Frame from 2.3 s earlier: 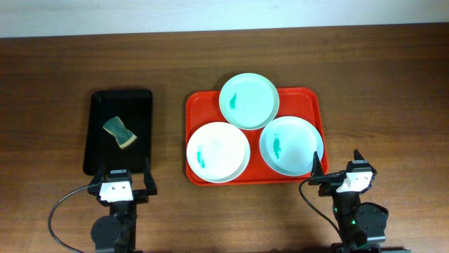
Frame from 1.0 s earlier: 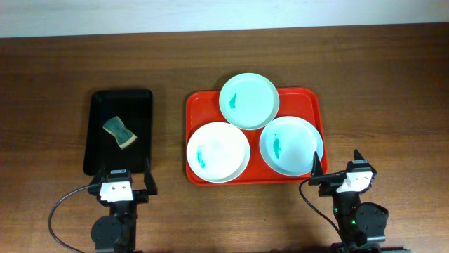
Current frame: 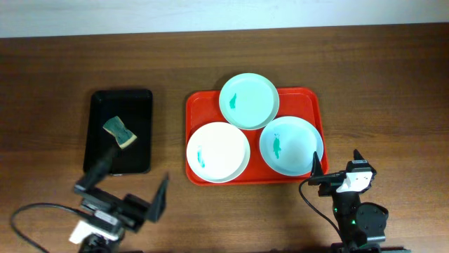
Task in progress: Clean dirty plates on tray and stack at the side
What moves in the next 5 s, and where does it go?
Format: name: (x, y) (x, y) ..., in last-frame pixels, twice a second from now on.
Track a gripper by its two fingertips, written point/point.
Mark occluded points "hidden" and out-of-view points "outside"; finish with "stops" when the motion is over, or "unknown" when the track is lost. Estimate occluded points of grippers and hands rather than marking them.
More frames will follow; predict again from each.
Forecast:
robot's left gripper: (114, 145)/(165, 169) (121, 115)/(157, 111) (98, 138)/(127, 117) (104, 138)/(128, 117) (117, 126)/(117, 126) (111, 143)/(133, 124) (115, 141)/(134, 125) (126, 138)/(126, 138) (108, 143)/(132, 124) (116, 135)/(116, 135) (105, 109)/(105, 109)

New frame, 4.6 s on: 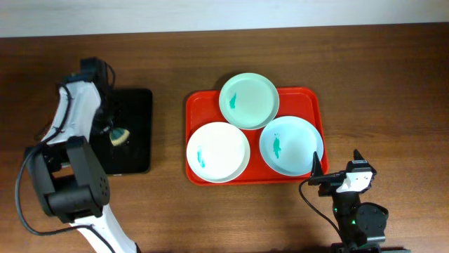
green and yellow sponge: (115, 130) (119, 123) (122, 115) (192, 142) (219, 152) stops
robot's left gripper: (113, 129)/(113, 129) (110, 117)/(110, 117) (126, 112)/(126, 112) (226, 148)/(226, 148) (217, 150)/(226, 150) (178, 138)/(213, 129) (114, 149)/(149, 128) (115, 149)/(150, 129) (116, 149)/(151, 129) (118, 148)/(153, 127) (119, 147)/(154, 127)
robot's right gripper: (316, 153)/(353, 151) (316, 153)/(353, 151) (316, 153)/(353, 151) (316, 153)/(353, 151) (316, 153)/(353, 151) (316, 153)/(353, 151) (287, 169)/(316, 150) (325, 170)/(364, 143) (286, 139)/(309, 131) (240, 143)/(259, 141) (240, 144)/(258, 141)

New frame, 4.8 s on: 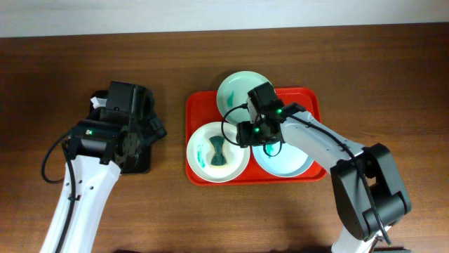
green and yellow sponge: (218, 151) (218, 151) (218, 151) (218, 151) (218, 151) (218, 151) (219, 151) (220, 152) (221, 153) (218, 151) (210, 141)
light blue plate: (284, 147) (283, 147) (283, 147) (289, 148) (291, 149) stops
robot's left gripper: (119, 147)/(154, 127) (119, 147)/(154, 127) (119, 147)/(154, 127) (119, 147)/(154, 127) (140, 143)/(169, 131) (171, 146)/(197, 140) (184, 148)/(208, 145) (205, 149)/(219, 149) (219, 152)/(230, 152) (219, 154)/(219, 154) (193, 147)/(193, 147)
robot's right gripper: (237, 140)/(253, 138) (241, 137)/(261, 133) (228, 141)/(247, 137) (239, 147)/(258, 143) (241, 148)/(253, 146) (245, 146)/(251, 145) (247, 147)/(247, 147) stops

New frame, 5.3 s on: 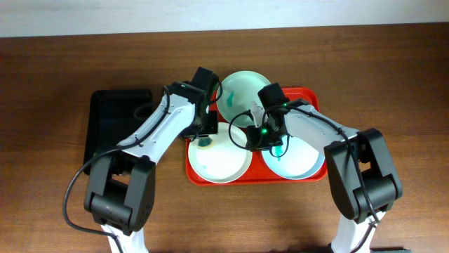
green and yellow sponge: (204, 134) (200, 148) (177, 129) (124, 129) (136, 129) (153, 128) (171, 128) (182, 134) (192, 141) (199, 145) (189, 138)
white plate: (220, 153) (222, 151) (229, 146) (233, 132) (229, 138) (224, 144) (220, 151) (220, 149) (220, 146) stops
robot's left gripper: (206, 135)/(206, 135) (197, 154)/(197, 154) (176, 124)/(176, 124) (120, 128)/(120, 128) (122, 127)/(122, 127) (149, 122)/(149, 122) (172, 125)/(172, 125) (205, 135)/(205, 135) (216, 150)/(216, 150) (193, 147)/(193, 147) (182, 136)/(182, 136)
robot's right gripper: (248, 148)/(248, 148) (249, 149)/(249, 149) (258, 138)/(258, 138) (253, 111)/(253, 111) (241, 105)/(241, 105) (254, 138)/(254, 138) (247, 146)/(248, 146) (248, 139)/(248, 139) stops

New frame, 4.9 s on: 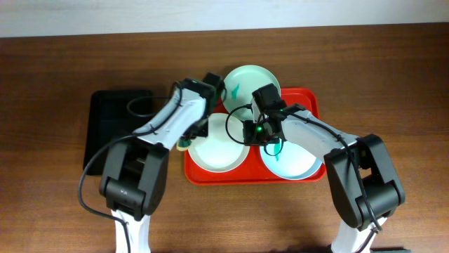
green and yellow sponge: (187, 137) (205, 148) (196, 145) (167, 129) (126, 119) (117, 121) stops
white plate: (218, 143) (219, 143) (217, 142) (214, 143) (208, 137) (216, 119) (240, 109) (231, 114) (305, 90) (346, 101) (352, 108)
robot's left gripper: (182, 136)/(182, 136) (209, 149)/(209, 149) (191, 148)/(191, 148) (170, 122)/(170, 122) (118, 119)/(118, 119) stops
robot's right gripper: (247, 139)/(247, 139) (247, 139)/(247, 139) (245, 139)/(246, 139) (246, 140)/(246, 140) (229, 128)/(229, 128) (238, 105)/(238, 105) (250, 98)/(250, 98) (247, 104)/(247, 104) (335, 90)/(335, 90) (378, 118)/(378, 118) (370, 104)/(391, 121)

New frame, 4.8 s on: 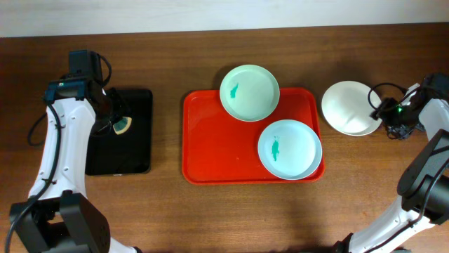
green and yellow sponge: (117, 119) (117, 119) (117, 119) (117, 119) (117, 119) (138, 116) (153, 117) (192, 128) (206, 136) (195, 130) (207, 133)
pale green plate: (250, 93) (250, 93) (250, 93) (244, 98) (238, 104) (217, 135) (215, 136) stops
robot's left gripper: (116, 118)/(116, 118) (116, 117)/(116, 117) (116, 117)/(116, 117) (116, 117)/(116, 117) (116, 117)/(116, 117) (137, 113)/(137, 113) (154, 114)/(154, 114) (198, 124)/(198, 124) (210, 133)/(210, 133) (184, 131)/(184, 131) (214, 133)/(214, 133)
robot's right gripper: (370, 115)/(386, 128) (333, 60)/(360, 68) (264, 90)/(283, 85) (266, 95)/(279, 92) (264, 98)/(264, 98) (241, 125)/(246, 123) (239, 123)/(240, 123) (241, 128)/(241, 127) stops

